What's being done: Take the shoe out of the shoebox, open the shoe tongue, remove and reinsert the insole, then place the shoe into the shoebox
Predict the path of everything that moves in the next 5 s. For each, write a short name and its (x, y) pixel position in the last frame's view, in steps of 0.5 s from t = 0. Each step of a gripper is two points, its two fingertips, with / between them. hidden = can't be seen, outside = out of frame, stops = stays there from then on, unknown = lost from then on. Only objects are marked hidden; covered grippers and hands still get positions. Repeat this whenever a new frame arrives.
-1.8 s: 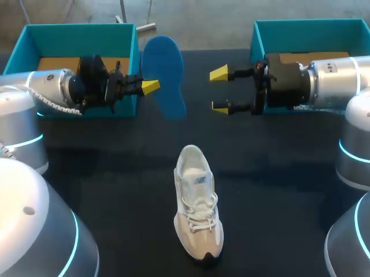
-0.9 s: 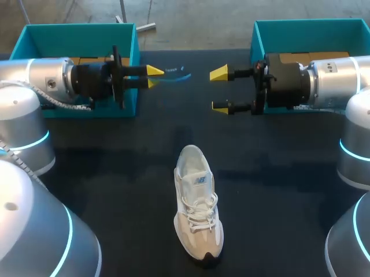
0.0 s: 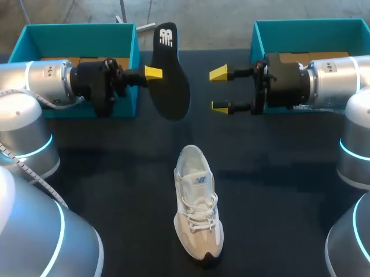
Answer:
black and blue insole: (169, 74) (175, 74) (180, 78) (182, 78) (183, 77) (184, 76) (184, 76) (183, 77) (184, 78) (189, 78) (191, 80)
robot's left gripper: (162, 75)/(162, 76) (168, 74)/(169, 75) (173, 78)/(173, 79) (176, 76)/(176, 77) (177, 75)/(177, 77) (178, 74)/(178, 76) (178, 75)/(178, 76) (177, 75)/(177, 77) (175, 75)/(175, 81) (151, 75)/(151, 98) (142, 76)/(142, 99)
robot's right gripper: (210, 78)/(212, 104) (208, 80)/(211, 104) (196, 76)/(202, 96) (193, 82)/(195, 91) (188, 84)/(190, 92) (186, 82)/(188, 91) (183, 83)/(184, 89) (184, 85)/(184, 87) (184, 86)/(184, 87) (190, 87)/(190, 88) (190, 88)/(191, 89)

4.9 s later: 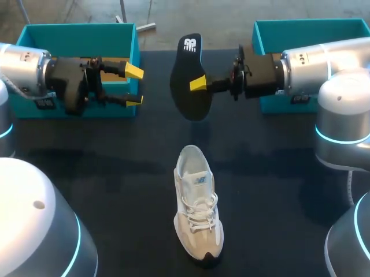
black and blue insole: (190, 79) (193, 83) (195, 86) (197, 88) (201, 89) (205, 90) (201, 98) (196, 100) (193, 105) (192, 110) (192, 113)
robot's left gripper: (142, 76)/(142, 99) (135, 87)/(130, 116) (132, 93)/(120, 124) (147, 109)/(133, 142) (153, 123)/(138, 156) (157, 125)/(142, 156) (157, 140)/(146, 168) (160, 148)/(152, 174) (160, 154)/(154, 180) (163, 160)/(157, 186) (164, 162)/(158, 187)
robot's right gripper: (190, 88)/(191, 89) (193, 96)/(194, 96) (196, 100)/(196, 100) (198, 103)/(198, 103) (208, 106)/(208, 106) (205, 108)/(205, 108) (201, 118)/(201, 117) (196, 120)/(196, 120) (196, 125)/(196, 124) (192, 132)/(192, 131) (193, 133)/(193, 133)

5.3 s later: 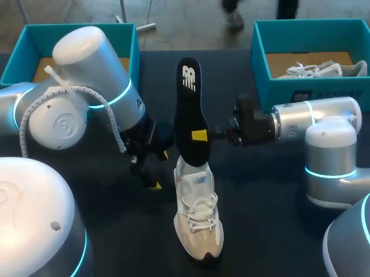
black and blue insole: (192, 114) (193, 120) (192, 123) (192, 127) (193, 131) (194, 135) (193, 139) (192, 145) (191, 151) stops
robot's right gripper: (192, 136)/(192, 135) (194, 141)/(194, 140) (192, 144)/(192, 143) (191, 147)/(191, 146) (194, 150)/(194, 149) (194, 153)/(194, 153) (193, 158)/(193, 158) (193, 165)/(193, 165) (192, 171)/(192, 171) (191, 174)/(191, 174) (190, 173)/(189, 172)

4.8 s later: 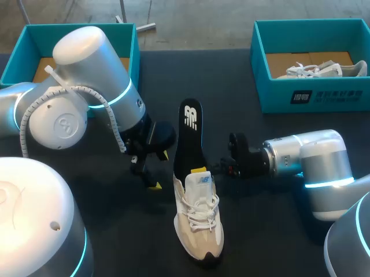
black and blue insole: (191, 154) (190, 153) (190, 152) (189, 151) (188, 151) (189, 150) (192, 156) (192, 161) (193, 162) (193, 161) (194, 165)
robot's right gripper: (191, 175)/(190, 173) (188, 171)/(187, 168) (188, 167)/(187, 164) (187, 159)/(186, 157) (188, 160)/(188, 159) (188, 159)/(188, 159) (192, 168)/(191, 168) (191, 175)/(190, 175) (191, 176)/(189, 174) (188, 172)/(186, 169) (186, 162)/(186, 161)

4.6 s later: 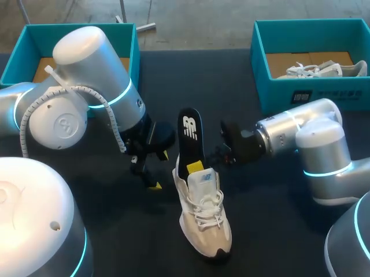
black and blue insole: (193, 161) (194, 166) (195, 171) (196, 175) (197, 174) (197, 175) (198, 179) (199, 185) (200, 190) (200, 192) (201, 193)
robot's right gripper: (188, 170)/(186, 167) (187, 162)/(187, 162) (189, 172)/(189, 172) (187, 176)/(186, 175) (184, 169)/(183, 166) (187, 163)/(186, 159) (188, 166)/(188, 165) (187, 173)/(187, 173) (186, 174)/(186, 172) (187, 165)/(187, 162) (188, 168)/(188, 168)

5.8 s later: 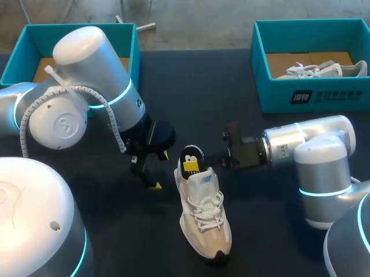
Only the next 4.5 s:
robot's left gripper: (164, 162)/(158, 187) (164, 162)/(158, 187) (164, 162)/(158, 187) (164, 162)/(158, 187) (164, 162)/(158, 187) (164, 162)/(158, 187) (164, 162)/(158, 187) (151, 154)/(144, 179) (128, 146)/(112, 169) (122, 141)/(106, 166)
robot's right gripper: (184, 167)/(185, 164) (188, 164)/(188, 164) (186, 170)/(187, 170) (187, 164)/(190, 160) (190, 168)/(191, 167) (187, 168)/(189, 166) (187, 166)/(197, 158) (198, 160)/(206, 154) (207, 155)/(208, 155) (210, 153)/(210, 153)

